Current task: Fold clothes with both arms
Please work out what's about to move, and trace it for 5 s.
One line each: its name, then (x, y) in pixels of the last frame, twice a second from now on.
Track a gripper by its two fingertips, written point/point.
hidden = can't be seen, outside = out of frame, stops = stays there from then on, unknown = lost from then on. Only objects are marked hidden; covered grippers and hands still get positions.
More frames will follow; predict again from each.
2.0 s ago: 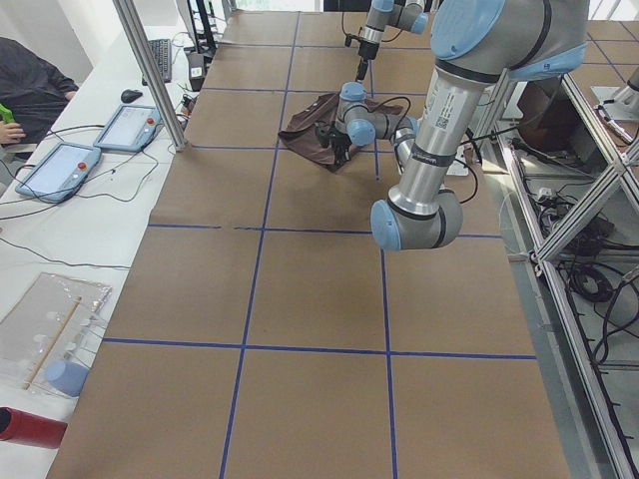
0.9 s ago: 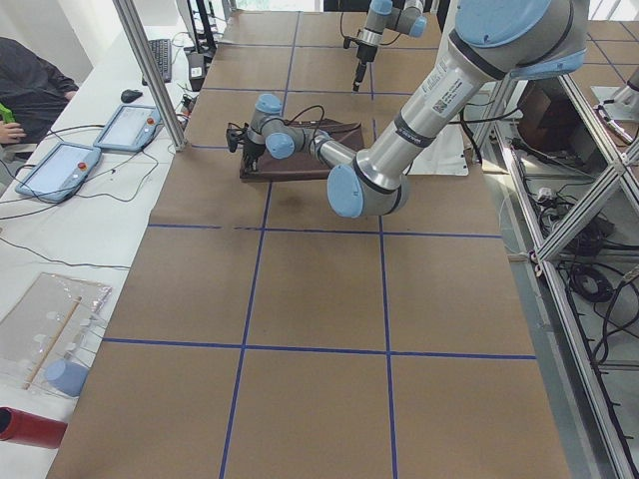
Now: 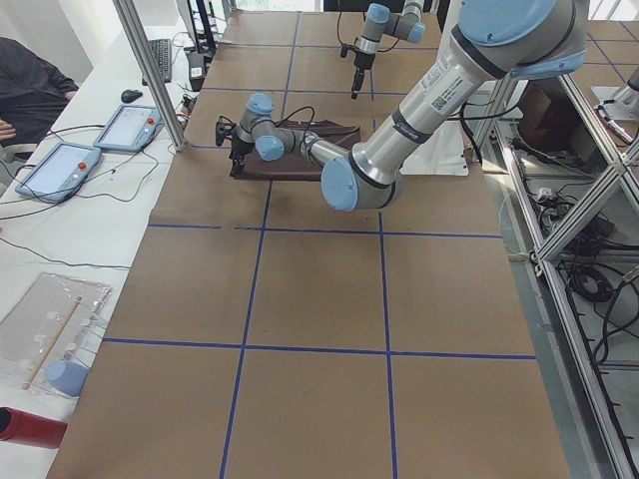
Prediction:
robot's left gripper: (233, 176)/(232, 160) (250, 171)/(250, 153) (267, 164)/(267, 145) (269, 164)/(269, 146) (269, 164)/(269, 146) (269, 167)/(269, 149) (269, 166)/(269, 148) (270, 166)/(269, 147) (270, 164)/(270, 145) (270, 164)/(270, 145) (298, 171)/(295, 151)
robot's right gripper: (354, 100)/(354, 93) (350, 118)/(348, 105) (352, 130)/(349, 115) (354, 133)/(351, 118) (355, 134)/(352, 119) (356, 133)/(353, 118) (354, 130)/(351, 114) (351, 126)/(348, 110) (349, 115)/(346, 99) (327, 116)/(325, 100) (314, 116)/(313, 104)

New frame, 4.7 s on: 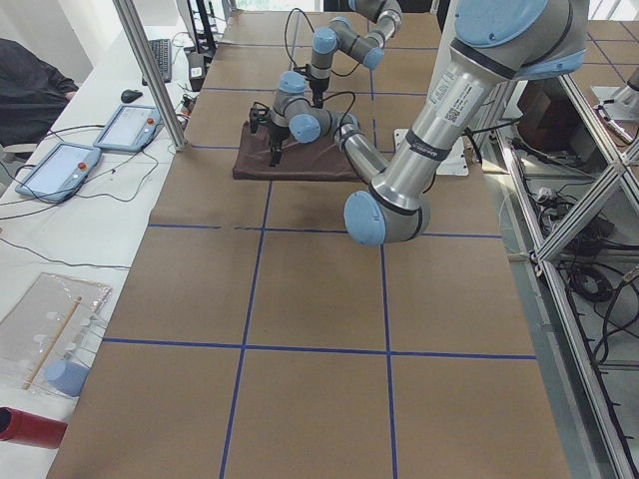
robot's left gripper: (273, 167)/(273, 148) (328, 170)/(322, 151) (358, 175)/(347, 158) (364, 180)/(353, 164) (367, 182)/(357, 167) (365, 181)/(358, 171) (362, 177)/(361, 176) (362, 169)/(361, 168) stops
robot's right gripper: (317, 117)/(315, 103) (315, 115)/(314, 104) (317, 114)/(317, 105) (317, 114)/(317, 105) (318, 114)/(318, 105) (317, 113)/(317, 104) (317, 113)/(317, 104) (322, 114)/(326, 105) (344, 129)/(352, 120) (354, 134)/(362, 124) (349, 133)/(358, 123)

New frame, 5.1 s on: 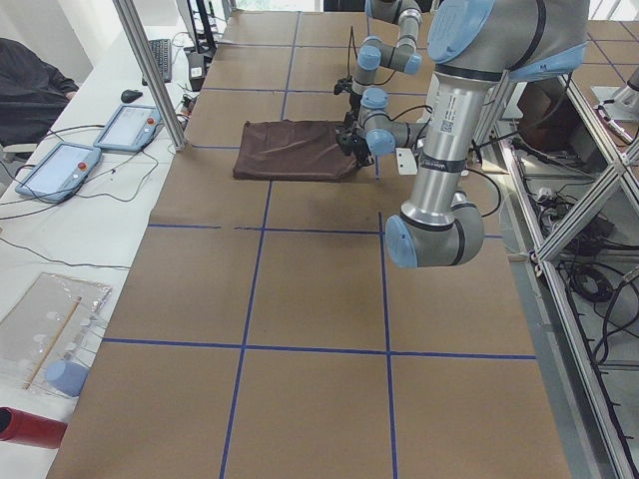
robot's left gripper: (359, 168)/(358, 167) (358, 168)/(358, 167) (356, 167)/(356, 167) (355, 167)/(355, 167) (354, 167)/(354, 167) (354, 167)/(354, 167) (357, 163)/(356, 162) (375, 152)/(374, 152) (366, 145)/(365, 144) (328, 148)/(328, 147) (305, 148)/(304, 147)
robot's right gripper: (348, 133)/(357, 122) (348, 135)/(357, 124) (350, 136)/(359, 125) (351, 136)/(359, 126) (352, 134)/(356, 129) (351, 132)/(352, 131) (352, 128)/(352, 128) (366, 118)/(366, 118) (349, 117)/(349, 116) (322, 113)/(323, 113) (308, 117)/(309, 117)

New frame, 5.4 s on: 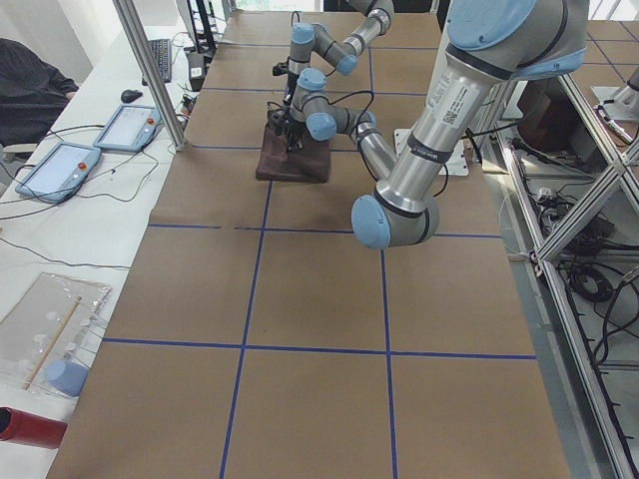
robot's left gripper: (287, 152)/(287, 151) (241, 163)/(238, 153) (230, 181)/(226, 160) (219, 217)/(224, 193) (205, 296)/(226, 271) (219, 333)/(240, 306) (250, 334)/(268, 305) (265, 349)/(283, 316) stops
robot's right gripper: (294, 119)/(295, 119) (262, 115)/(270, 111) (249, 103)/(263, 96) (254, 74)/(262, 65) (274, 40)/(275, 30) (290, 30)/(291, 21) (302, 29)/(303, 21) (312, 23)/(312, 15) (318, 10)/(318, 3) stops

